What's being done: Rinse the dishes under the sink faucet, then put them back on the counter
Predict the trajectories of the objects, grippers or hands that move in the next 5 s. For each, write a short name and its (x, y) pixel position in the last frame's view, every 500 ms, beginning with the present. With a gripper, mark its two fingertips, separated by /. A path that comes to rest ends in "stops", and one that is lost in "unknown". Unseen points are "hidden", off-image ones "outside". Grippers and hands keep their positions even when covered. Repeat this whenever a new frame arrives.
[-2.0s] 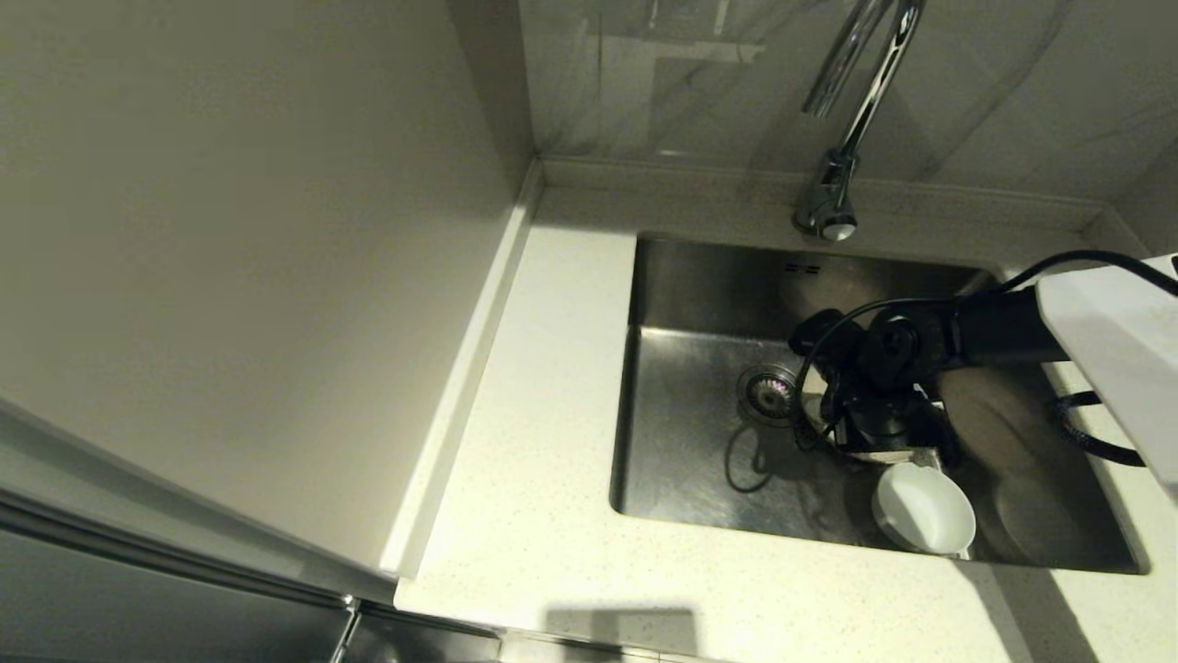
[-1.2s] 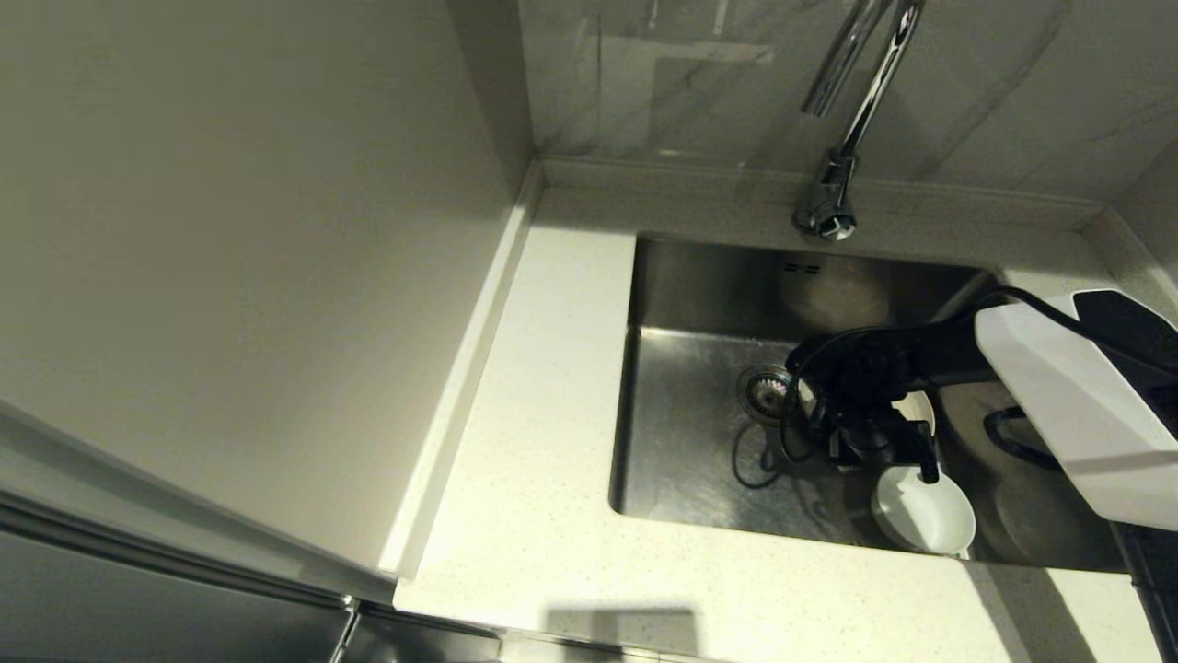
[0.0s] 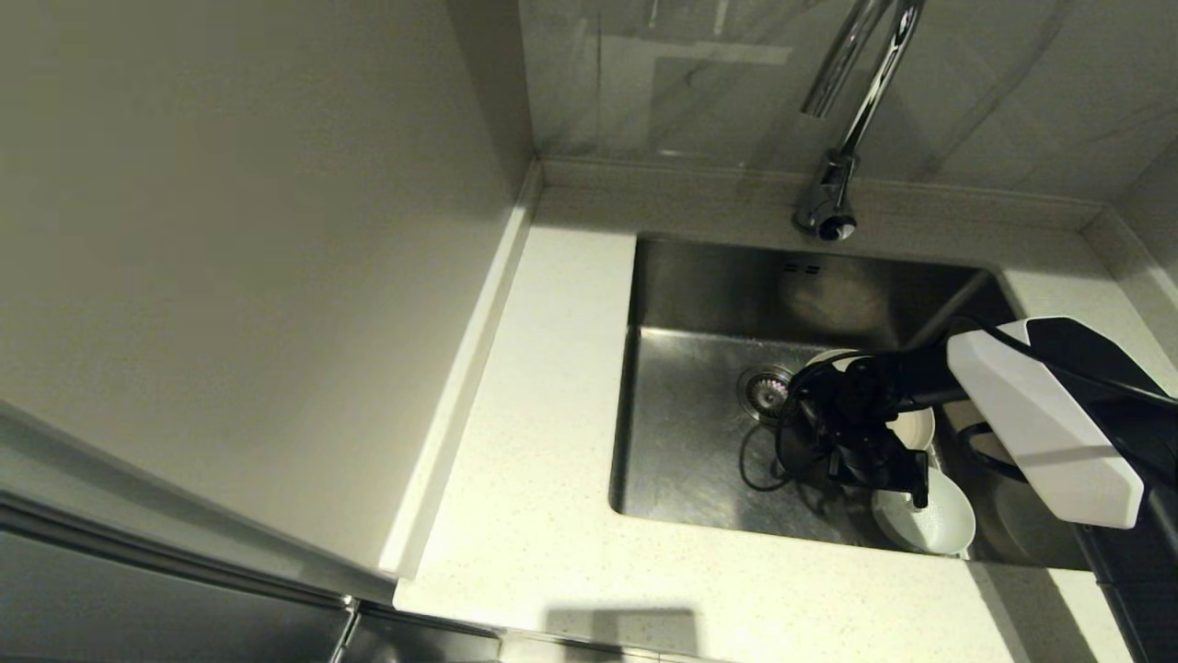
white bowl: (924, 510) (950, 495) (961, 476) (911, 459) (852, 443) (796, 427) stops
robot's right gripper: (858, 484)/(911, 490) (893, 481)/(895, 481) (902, 462)/(904, 462) (832, 443)/(834, 443) (757, 427)/(759, 426) (756, 441)/(758, 440) (755, 445)/(757, 444) (747, 443)/(779, 426) (768, 418)/(824, 396) (948, 342)/(1048, 336) (1136, 325)/outside

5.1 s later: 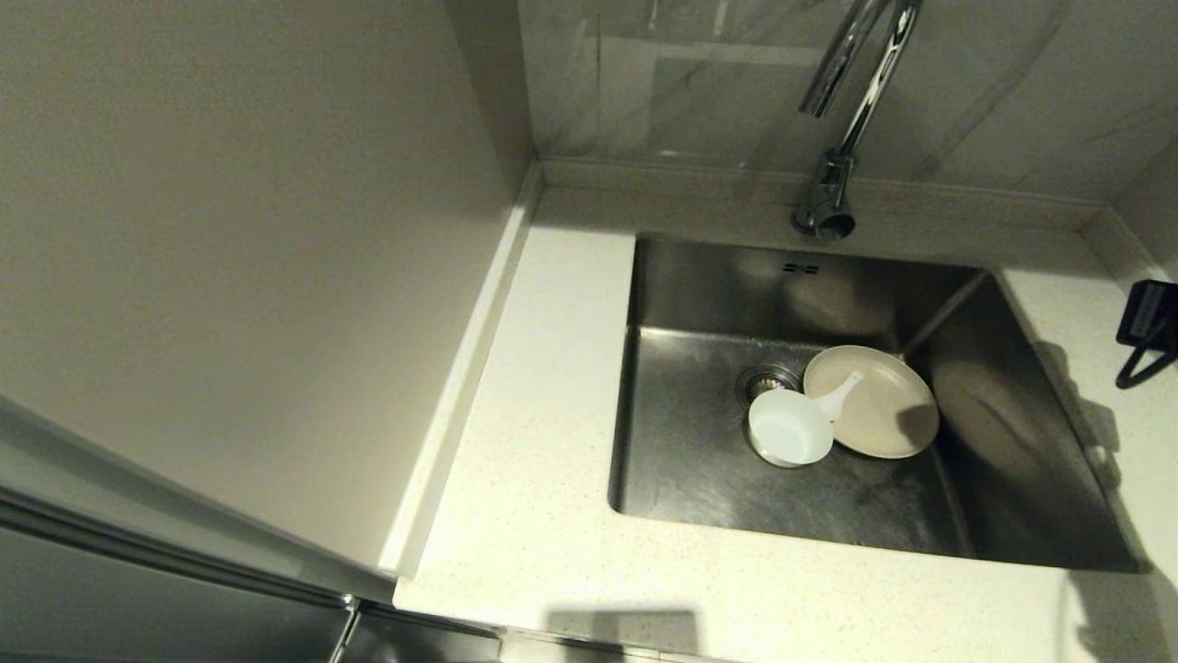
robot's right gripper: (1154, 327)/(1157, 328) (1079, 204)/(1081, 205) (931, 195)/(932, 197) (901, 138)/(901, 140) (872, 154)/(872, 156) (838, 154)/(838, 156) (821, 173)/(821, 175) (838, 170)/(838, 172) (968, 115)/(968, 117) (1102, 220)/(1104, 220) outside

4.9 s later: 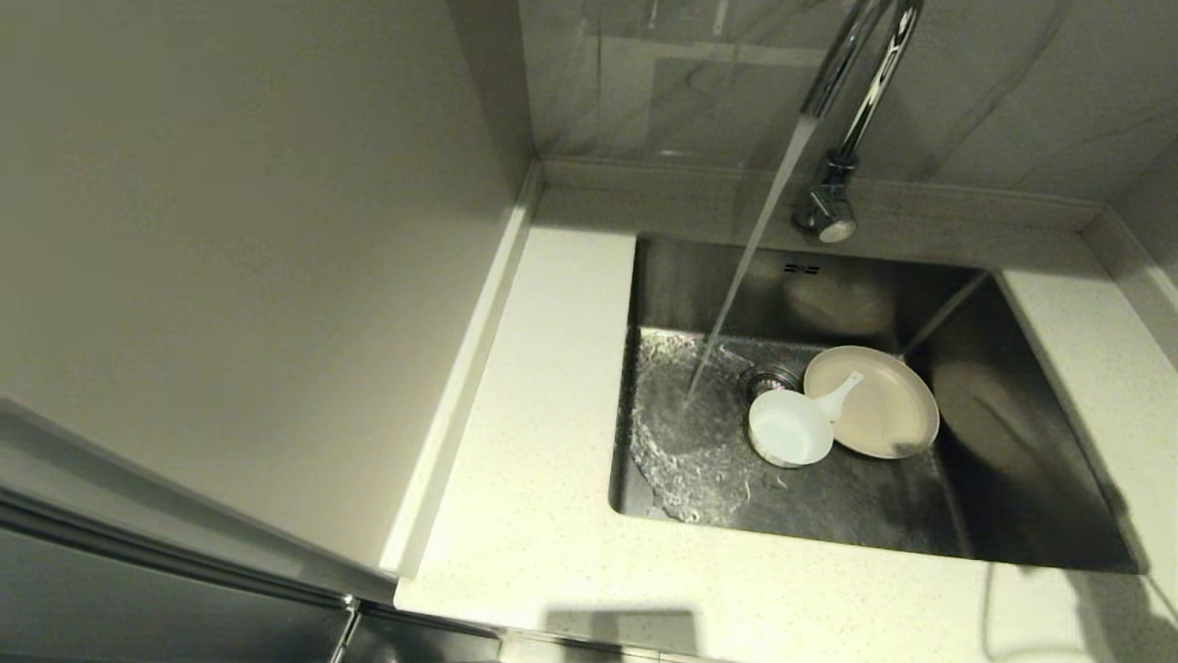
robot's right gripper: outside outside outside outside outside outside outside outside outside outside (1169, 184)/(1171, 186)

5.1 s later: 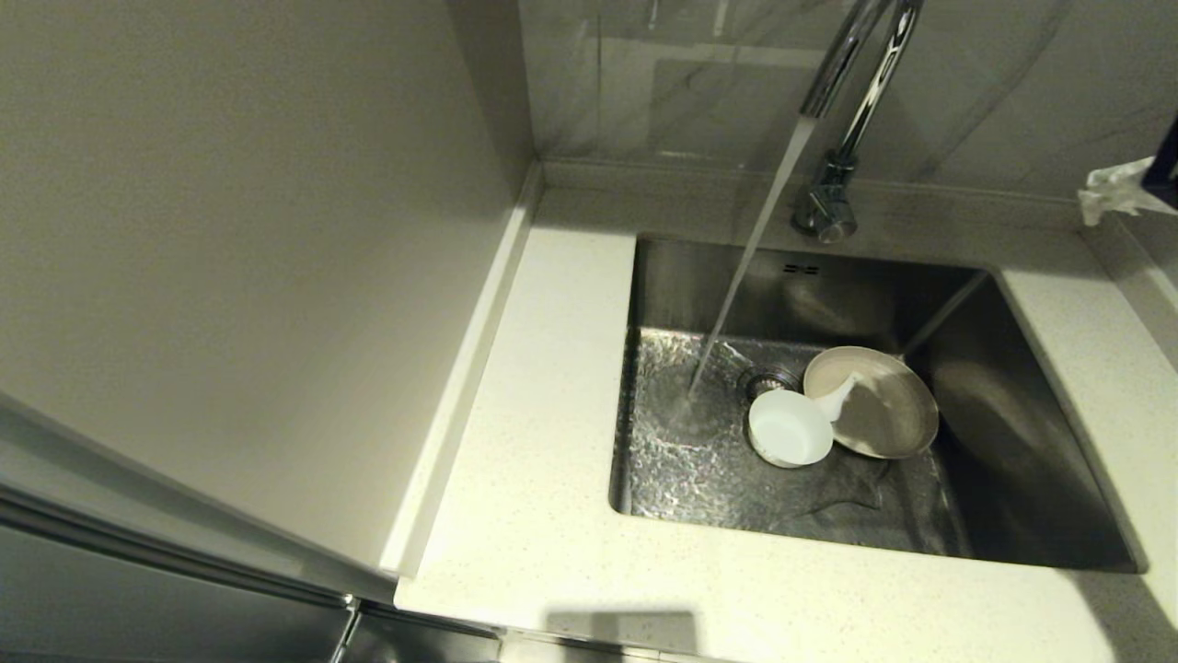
chrome faucet handle: (828, 215) (828, 215) (828, 215) (828, 215) (828, 215) (828, 215) hidden hidden hidden (849, 201) (849, 201)
robot's right gripper: (1088, 188)/(1090, 190) (954, 246)/(956, 248) (853, 255)/(854, 257) (822, 247)/(823, 249) (813, 215)/(814, 216) (799, 213)/(800, 215) (798, 215)/(798, 217) (810, 188)/(811, 189) (816, 190)/(817, 192) (841, 182)/(842, 183) (886, 190)/(887, 192)

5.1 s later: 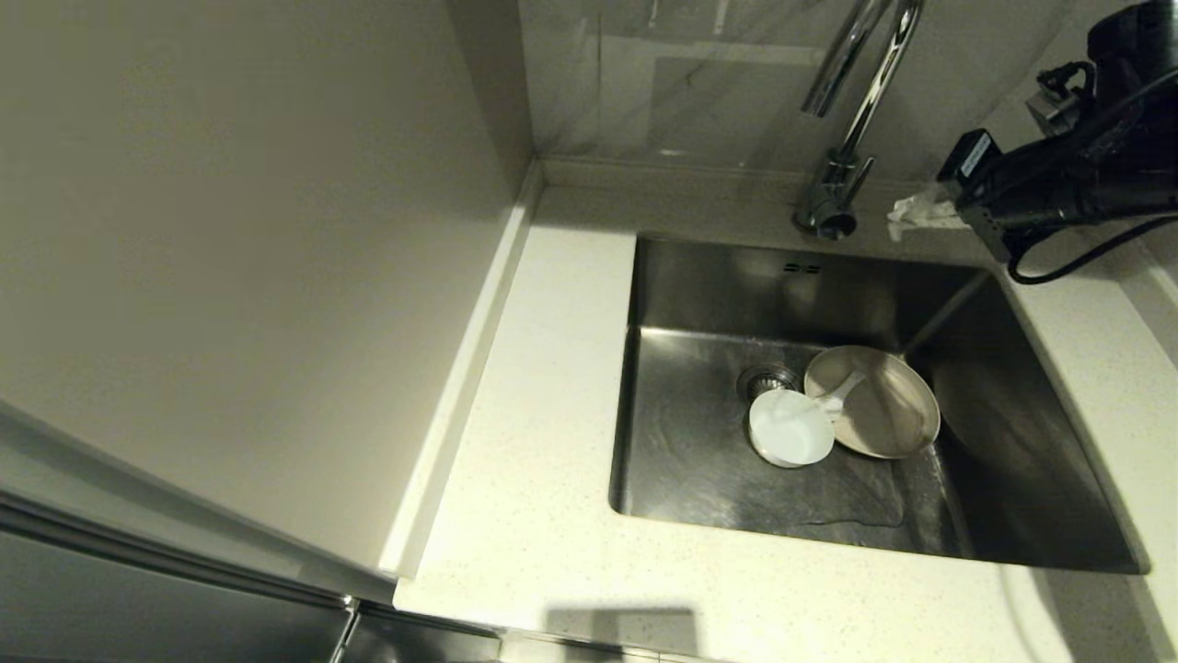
white bowl: (790, 427) (790, 427) (790, 427) (790, 427) (790, 427) (790, 427) (790, 427) (794, 414) (800, 397) (830, 370) (987, 260)
beige plate: (871, 402) (871, 402) (871, 402) (871, 402) (871, 402) (871, 402) (871, 402) (873, 410) (876, 421) stops
white soup spoon: (834, 400) (834, 400) hidden hidden hidden hidden hidden hidden hidden (856, 409) (856, 409)
robot's right gripper: (898, 210)/(899, 212) (946, 320)/(948, 320) (894, 383)/(928, 373) (847, 400)/(910, 401) (807, 429)/(873, 428) (780, 415)/(844, 415) (788, 414)/(850, 414) (805, 420)/(821, 420) (819, 408)/(820, 408) (868, 370)/(869, 370) (1036, 265)/(1038, 265)

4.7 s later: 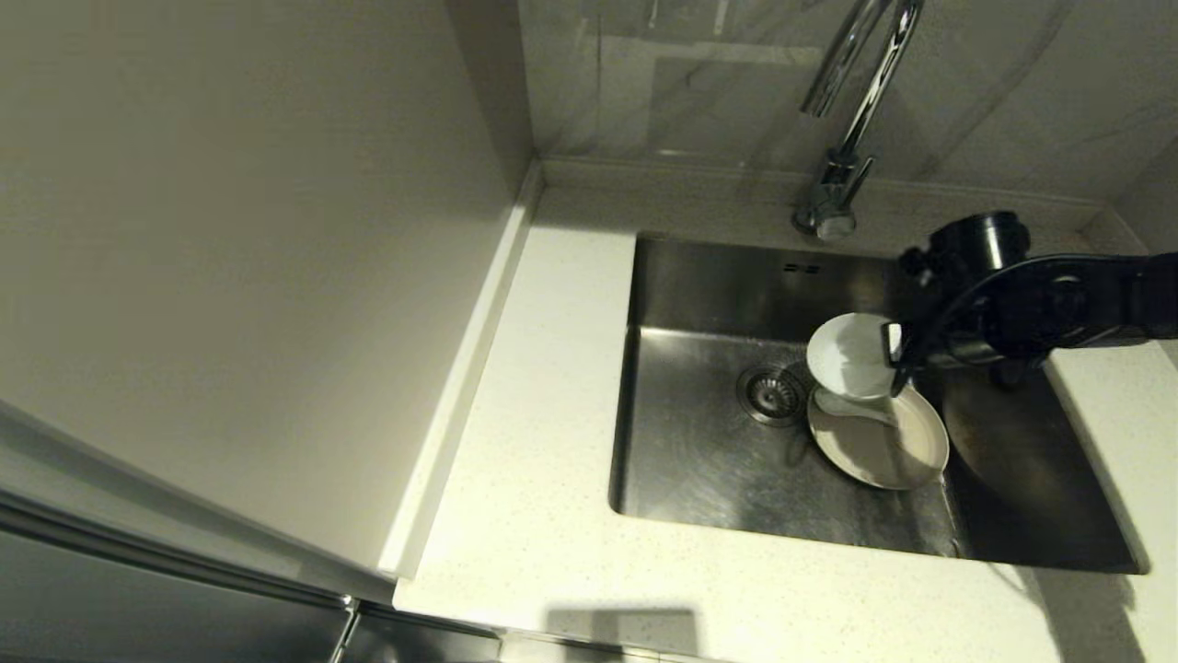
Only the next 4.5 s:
white bowl: (856, 355) (1048, 208) (1171, 18) (1165, 75) (1159, 132) (1156, 166) hidden hidden hidden (1167, 387)
robot's right gripper: (902, 350)/(904, 350) (1115, 193)/(1117, 192) outside outside outside outside outside outside outside outside

